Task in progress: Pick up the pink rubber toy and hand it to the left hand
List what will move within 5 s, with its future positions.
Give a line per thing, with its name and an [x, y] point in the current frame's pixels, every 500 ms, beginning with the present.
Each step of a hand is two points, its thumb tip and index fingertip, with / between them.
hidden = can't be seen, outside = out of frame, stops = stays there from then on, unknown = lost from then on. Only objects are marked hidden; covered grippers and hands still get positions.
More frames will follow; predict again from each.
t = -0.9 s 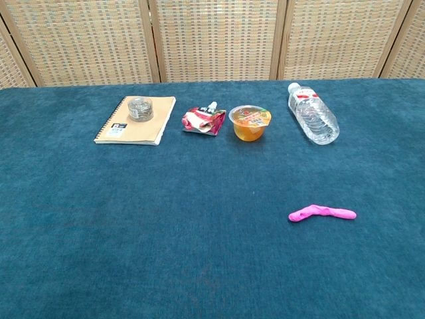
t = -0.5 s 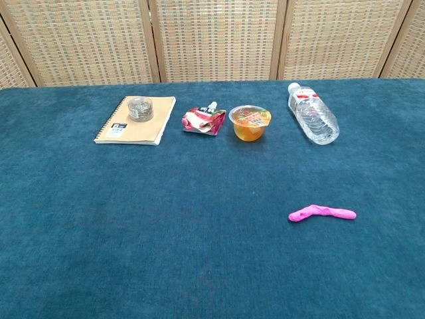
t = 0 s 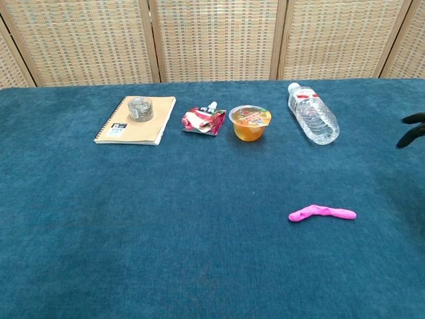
pink rubber toy: [321, 212] [321, 212] [321, 212] [321, 212] [320, 213] [318, 205] [297, 161] [258, 126] [232, 104] [218, 102] [219, 104]
left robot hand: outside outside outside outside outside outside outside [104, 118]/[139, 61] [185, 114]/[220, 66] [189, 114]/[214, 73] [201, 118]/[218, 87]
right robot hand: [424, 185]/[398, 146] [362, 215]/[343, 181] [349, 216]/[336, 194] [340, 218]/[331, 204] [334, 219]/[330, 209] [332, 207]/[328, 200] [310, 165]/[307, 158] [275, 133]/[274, 126] [246, 114]/[244, 108] [232, 112]/[231, 105] [233, 115]/[231, 108]

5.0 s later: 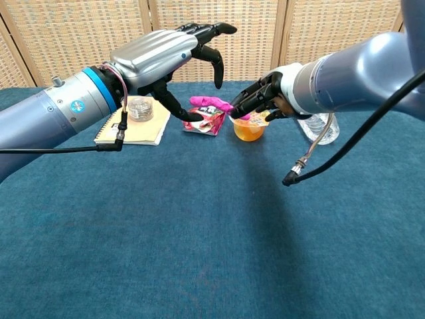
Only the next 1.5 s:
pink rubber toy: [219, 104] [222, 103] [225, 101] [227, 100]
left robot hand: [201, 118]/[218, 87] [212, 107]/[222, 92] [214, 103]/[221, 93] [215, 101]/[220, 94]
right robot hand: [233, 115]/[231, 108] [234, 115]/[232, 108] [239, 114]/[237, 107] [242, 112]/[240, 105]

